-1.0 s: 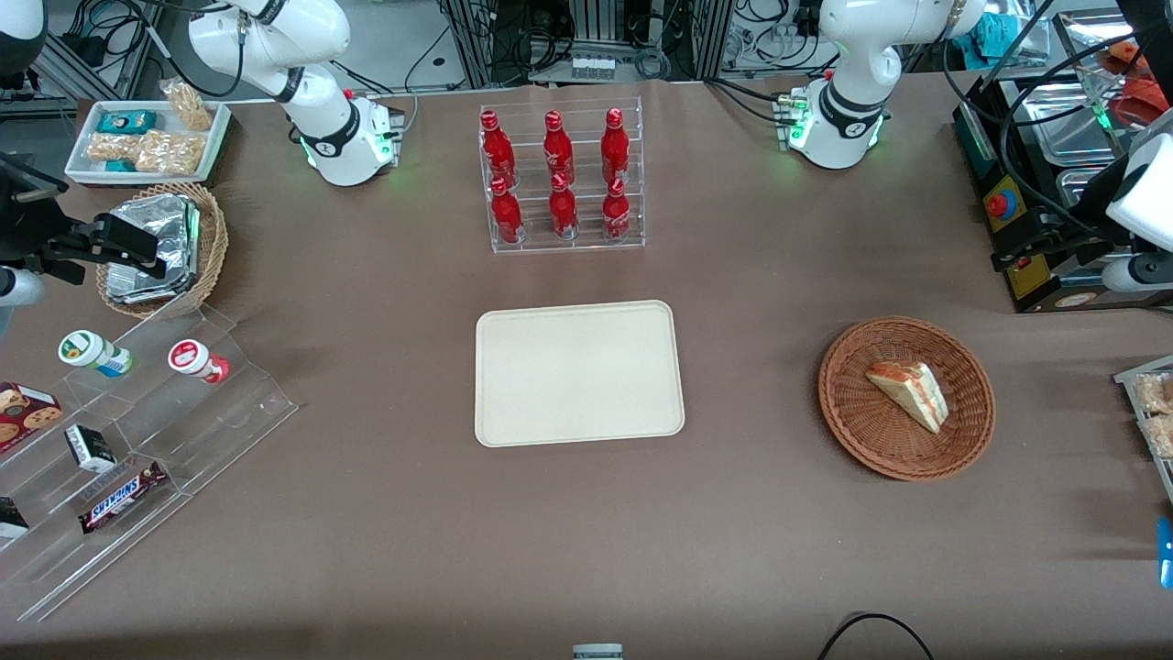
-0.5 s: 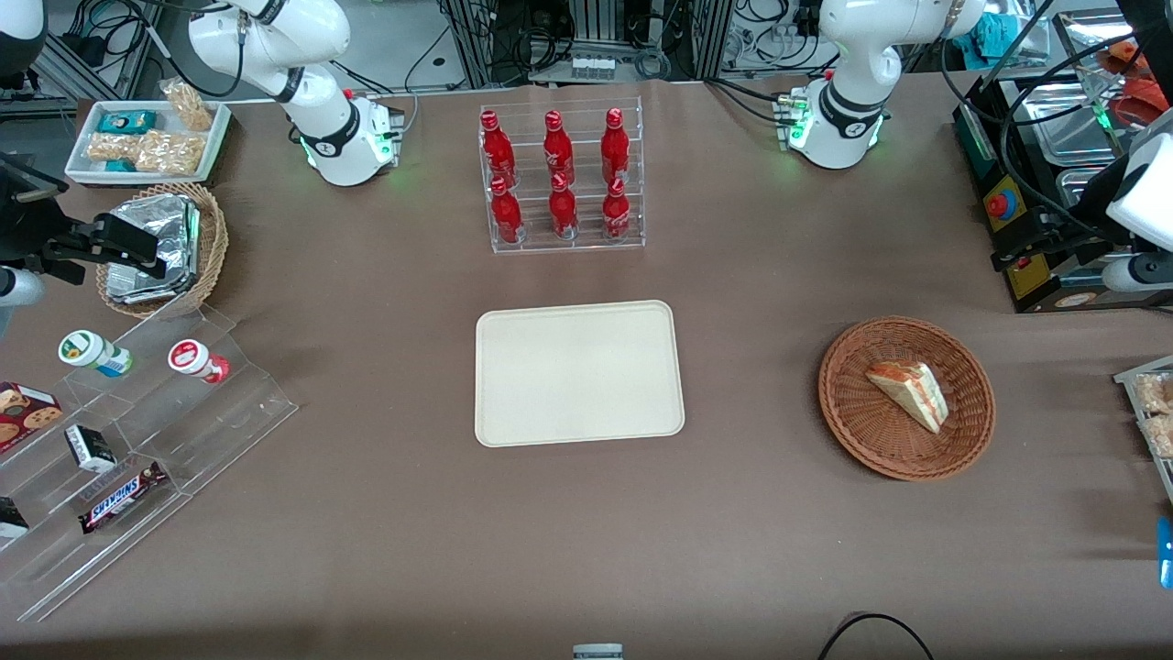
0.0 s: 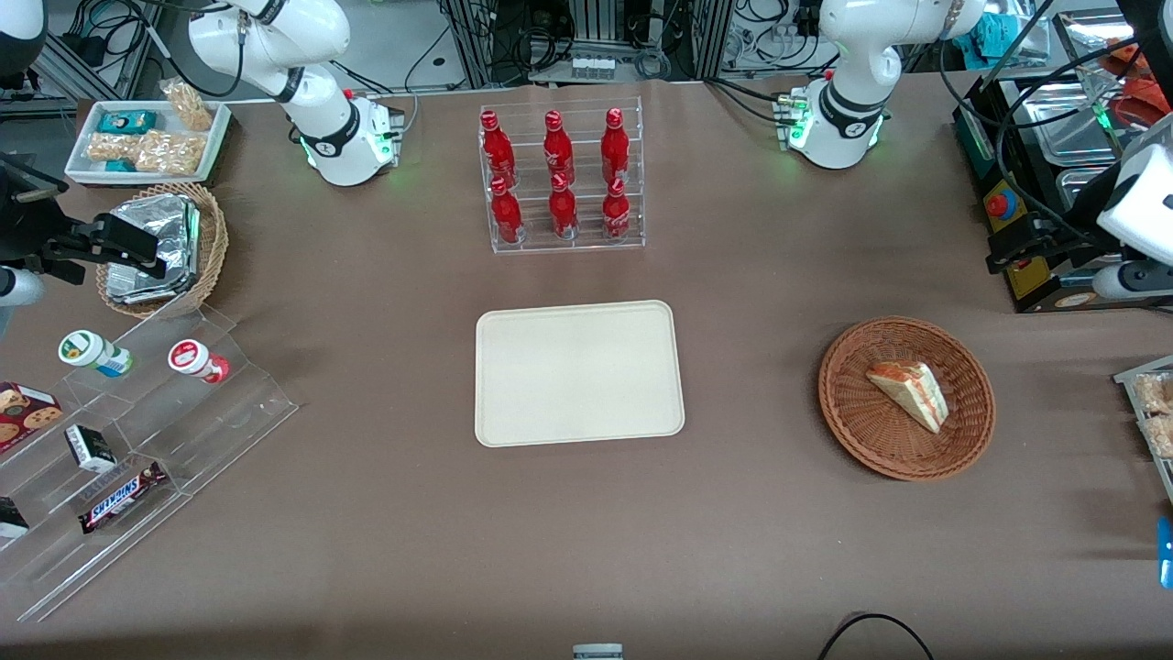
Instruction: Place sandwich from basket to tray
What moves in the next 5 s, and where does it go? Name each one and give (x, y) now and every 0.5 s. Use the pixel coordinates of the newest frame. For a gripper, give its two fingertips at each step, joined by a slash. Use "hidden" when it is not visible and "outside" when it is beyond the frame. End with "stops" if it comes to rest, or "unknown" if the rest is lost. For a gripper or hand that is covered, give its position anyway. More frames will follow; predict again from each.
triangular sandwich: (911, 392) (911, 392) (911, 392) (911, 392) (911, 392) (911, 391) (900, 380) (805, 381) (658, 372) (593, 366) (579, 363)
gripper: (992, 267)/(1068, 261) (965, 294)/(1034, 288) (934, 356)/(993, 348) (922, 381)/(969, 362) (920, 402)/(943, 362) (904, 398)/(921, 362) (905, 371)/(911, 362) (803, 366)/(811, 364) (648, 344)/(656, 342) (589, 338)/(596, 336) (574, 341)/(582, 340)

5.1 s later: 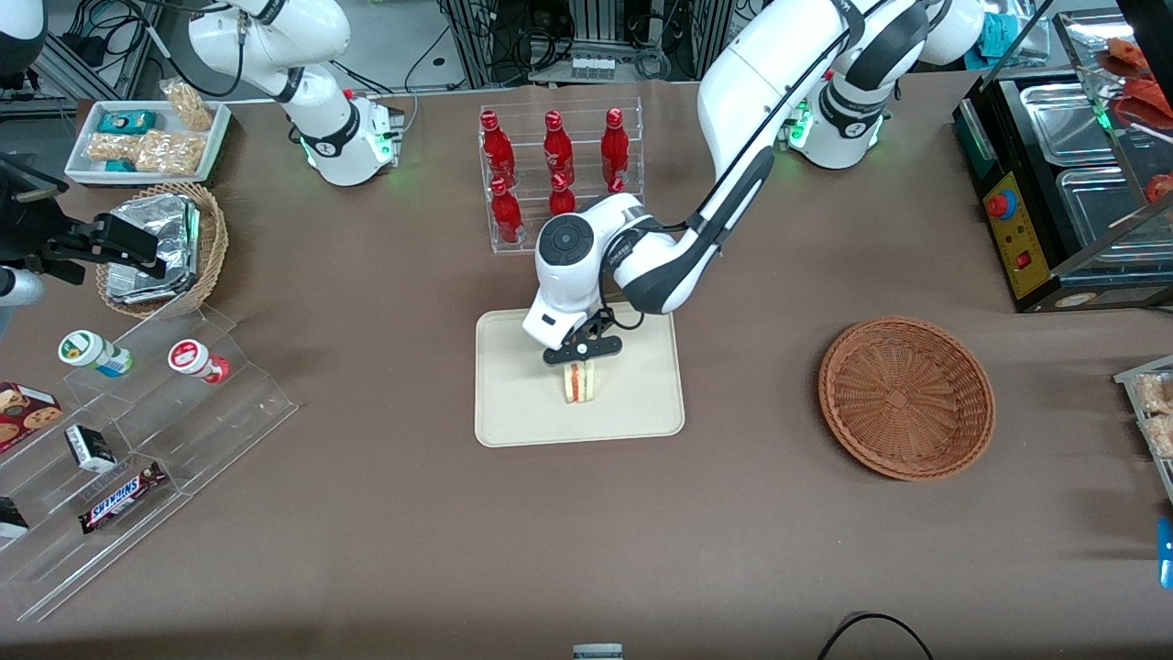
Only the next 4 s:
gripper: (570, 343)/(583, 341) (547, 345)/(593, 335) (610, 337)/(662, 317) (703, 348)/(758, 332) (813, 321)/(876, 313) (889, 259)/(960, 261) (924, 253)/(997, 254) (933, 257)/(1006, 256) (965, 257)/(1043, 254)

